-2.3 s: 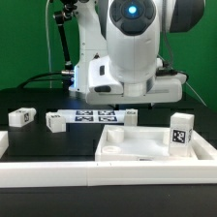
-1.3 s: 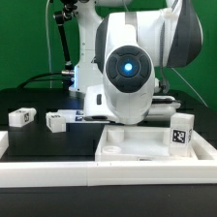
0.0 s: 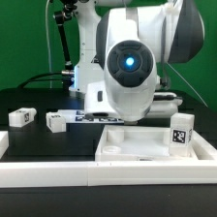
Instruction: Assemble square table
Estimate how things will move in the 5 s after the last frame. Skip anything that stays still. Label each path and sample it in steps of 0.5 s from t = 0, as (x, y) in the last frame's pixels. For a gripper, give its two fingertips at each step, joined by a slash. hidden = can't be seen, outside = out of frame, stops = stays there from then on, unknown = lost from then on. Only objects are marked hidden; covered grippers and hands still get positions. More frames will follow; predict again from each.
white table leg: (131, 116) (133, 96) (132, 89) (130, 93) (126, 95) (122, 96) (117, 98) (117, 99) (115, 103) (109, 108) (107, 113)
gripper: (124, 120)/(136, 120) (125, 87)/(139, 86) (126, 90)/(140, 89) (122, 87)/(137, 85) (117, 90)/(133, 89) (113, 81)/(130, 79) (107, 83)/(125, 83) (107, 81)/(125, 80) (103, 85)/(122, 85) (99, 85)/(118, 85) (97, 91)/(116, 92)

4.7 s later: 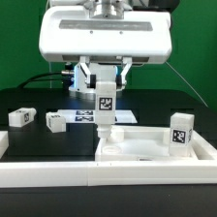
white table leg: (105, 110) (107, 115) (112, 122) (113, 125) (113, 128) stops
gripper: (95, 89)/(114, 89) (99, 94)/(118, 95) (103, 102)/(121, 103) (103, 104)/(122, 104) (104, 111)/(122, 112) (104, 112)/(122, 112) (93, 111)/(132, 113) (91, 100)/(132, 101) (92, 107)/(132, 107) (101, 112)/(141, 108) (90, 113)/(131, 110)

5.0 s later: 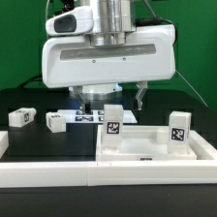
white table leg: (113, 129) (112, 129) (112, 129) (120, 129) (126, 129) (128, 130) (127, 131) (125, 131) stops
white square tabletop: (141, 144) (141, 144) (141, 144) (147, 143) (146, 143) stops
white table leg: (179, 134) (179, 134) (179, 134) (187, 131) stops
gripper: (90, 113)/(131, 110) (98, 113)/(124, 111) (102, 113)/(121, 112) (109, 112)/(125, 113) (122, 111)/(133, 113) (127, 111)/(134, 114) (113, 112)/(140, 115) (109, 114)/(145, 114) (106, 119)/(147, 116) (108, 119)/(140, 115) (115, 118)/(133, 116)

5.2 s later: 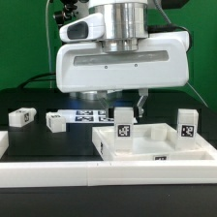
gripper: (114, 118)/(133, 117) (115, 117)/(131, 118) (120, 117)/(131, 119) (127, 116)/(133, 119) (120, 115)/(136, 121) (110, 118)/(138, 122) (108, 121)/(145, 122) (105, 122)/(146, 120) (112, 122)/(141, 120) (114, 122)/(133, 121) (114, 121)/(130, 122)

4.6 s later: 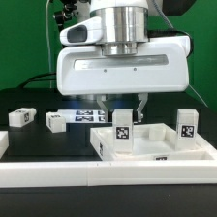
gripper: (114, 122)/(132, 121) (114, 121)/(129, 122) (118, 121)/(129, 123) (122, 121)/(128, 124) (121, 120)/(144, 124) (115, 122)/(150, 123) (112, 125)/(153, 124) (108, 126)/(147, 123) (113, 125)/(136, 123) (115, 125)/(134, 124) (115, 124)/(132, 125)

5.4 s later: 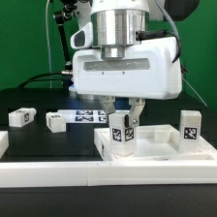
white table leg: (123, 136) (127, 137) (128, 137) (127, 137) stops
white square tabletop: (148, 145) (154, 147) stops
white table leg: (190, 133) (195, 136) stops
gripper: (115, 124)/(129, 126) (124, 124)/(131, 127) (128, 124)/(129, 127) (129, 123)/(138, 129) (122, 124)/(145, 128) (117, 124)/(154, 126) (110, 126)/(152, 126) (115, 126)/(141, 125) (117, 126)/(136, 126) (118, 126)/(133, 127) (124, 125)/(133, 128)

